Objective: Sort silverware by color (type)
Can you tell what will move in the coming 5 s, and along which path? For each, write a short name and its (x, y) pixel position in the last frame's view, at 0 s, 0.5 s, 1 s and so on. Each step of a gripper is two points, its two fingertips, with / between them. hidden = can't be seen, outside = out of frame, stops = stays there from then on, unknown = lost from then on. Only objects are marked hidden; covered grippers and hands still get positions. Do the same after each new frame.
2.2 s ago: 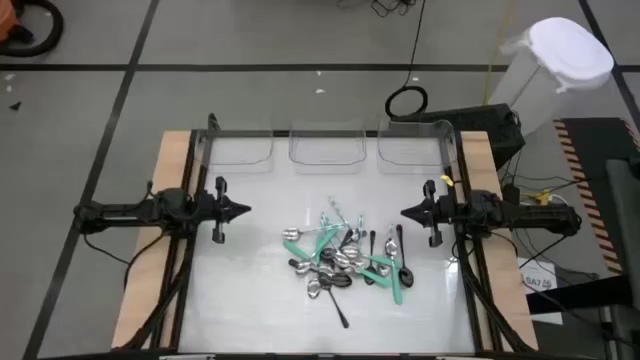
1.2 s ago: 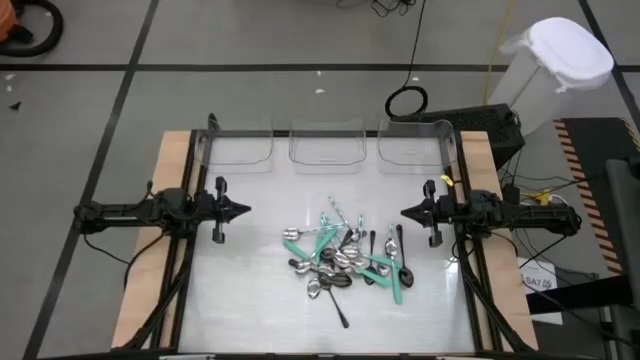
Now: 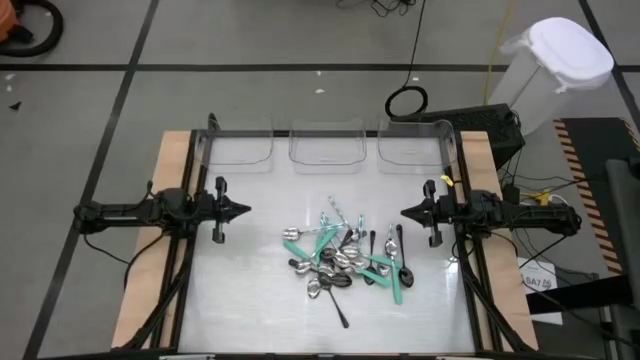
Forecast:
robot's left gripper: (252, 210)/(252, 210) (252, 210)/(252, 210) (252, 209)/(252, 209) (252, 209)/(252, 209) (252, 209)/(252, 210) (249, 201)/(249, 201) (247, 183)/(247, 183) (282, 224)/(282, 224) (290, 218)/(290, 218) (296, 220)/(296, 220) (296, 221)/(296, 221)
robot's right gripper: (399, 215)/(399, 215) (400, 214)/(400, 214) (407, 203)/(407, 203) (397, 193)/(397, 193) (385, 200)/(385, 200) (376, 222)/(376, 222) (369, 222)/(369, 222) (364, 226)/(364, 226) (350, 226)/(350, 223) (338, 230)/(338, 215) (339, 233)/(339, 219)

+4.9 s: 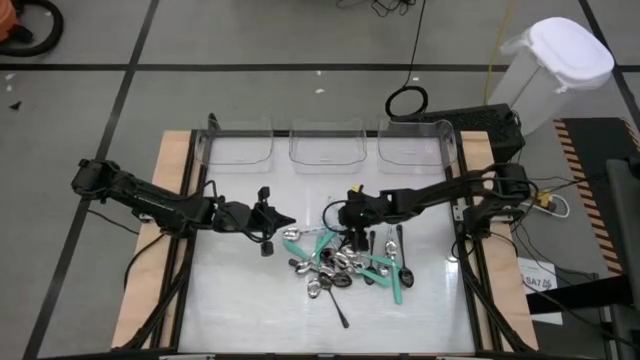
spoon with blue patterned handle: (311, 231) (311, 231) (312, 229) (313, 228) (313, 228) (314, 228) (314, 228) (319, 224) (335, 209) (357, 186) (384, 148)
robot's right gripper: (339, 233)/(338, 219) (340, 229)/(339, 220) (339, 226)/(339, 223) (339, 229)/(339, 220) (340, 227)/(340, 218) (339, 227)/(339, 218) (339, 228)/(339, 219) (342, 223)/(342, 220) (361, 210)/(361, 207) (385, 197)/(385, 193) (419, 159)/(420, 155)

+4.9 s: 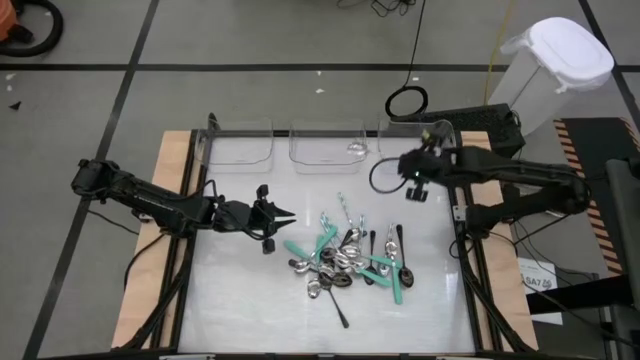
spoon with blue patterned handle: (378, 152) (401, 138) (409, 144) (407, 155) (408, 158) stops
robot's right gripper: (410, 163)/(411, 160) (430, 149)/(432, 146) (430, 153)/(431, 149) (428, 158)/(429, 153) (426, 157)/(428, 151) (417, 161)/(420, 155) (382, 192)/(385, 185) (362, 223)/(362, 216) (363, 229)/(360, 221) (363, 231)/(357, 222) (367, 229)/(364, 224)

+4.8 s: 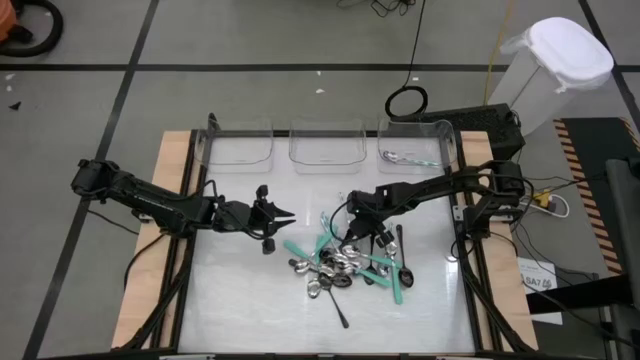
spoon with blue patterned handle: (356, 244) (350, 235) (351, 234) (350, 232) (350, 230) (352, 228) (354, 220) (356, 202) (368, 168) (377, 155) (387, 142)
spoon with mint green handle: (318, 249) (306, 245) (302, 244) stops
spoon with mint green handle: (363, 271) (349, 267) (349, 264) (348, 259) stops
robot's right gripper: (364, 229)/(359, 222) (372, 228)/(370, 225) (368, 230)/(367, 229) (376, 226)/(375, 224) (379, 216)/(378, 214) (393, 218)/(393, 216) (389, 219)/(389, 217) (381, 201)/(381, 199) (393, 172)/(393, 170) (396, 166)/(396, 164) (402, 153)/(403, 151)

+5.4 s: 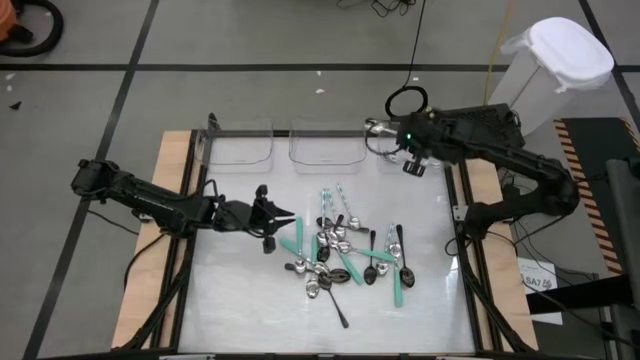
spoon with blue patterned handle: (394, 131) (403, 132) (408, 138) (410, 148) (412, 153) stops
robot's left gripper: (295, 214)/(296, 219) (296, 209)/(297, 214) (294, 211)/(295, 216) (293, 214)/(294, 219) (293, 214)/(294, 219) (293, 214)/(294, 219) (292, 210)/(293, 215) (286, 213)/(288, 217) (300, 225)/(300, 231) (302, 225)/(300, 238) (301, 229)/(291, 238)
robot's right gripper: (415, 140)/(416, 138) (421, 139)/(422, 137) (423, 142)/(424, 140) (427, 154)/(427, 153) (426, 156)/(428, 152) (422, 152)/(425, 147) (390, 176)/(393, 170) (359, 223)/(359, 216) (356, 235)/(355, 228) (364, 236)/(363, 229) (370, 235)/(369, 229)

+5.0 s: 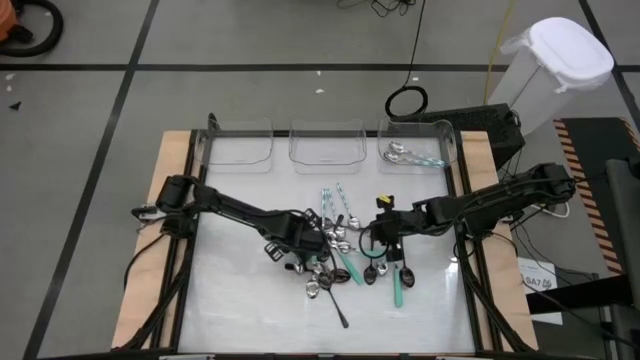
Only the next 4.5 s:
spoon with mint green handle: (300, 244) (300, 244) (300, 244) hidden hidden hidden hidden (311, 225) (304, 211) (287, 199)
robot's left gripper: (301, 229)/(291, 238) (304, 228)/(293, 234) (307, 233)/(300, 237) (308, 236)/(300, 238) (312, 246)/(304, 246) (310, 245)/(302, 245) (307, 243)/(304, 244) (321, 228)/(319, 230) (307, 208)/(307, 211) (292, 197)/(293, 200)
robot's right gripper: (370, 235)/(369, 229) (371, 235)/(370, 228) (371, 234)/(371, 228) (371, 234)/(371, 228) (371, 233)/(370, 227) (371, 233)/(370, 227) (371, 233)/(370, 227) (358, 228)/(359, 222) (355, 222)/(357, 216) (350, 226)/(351, 220)

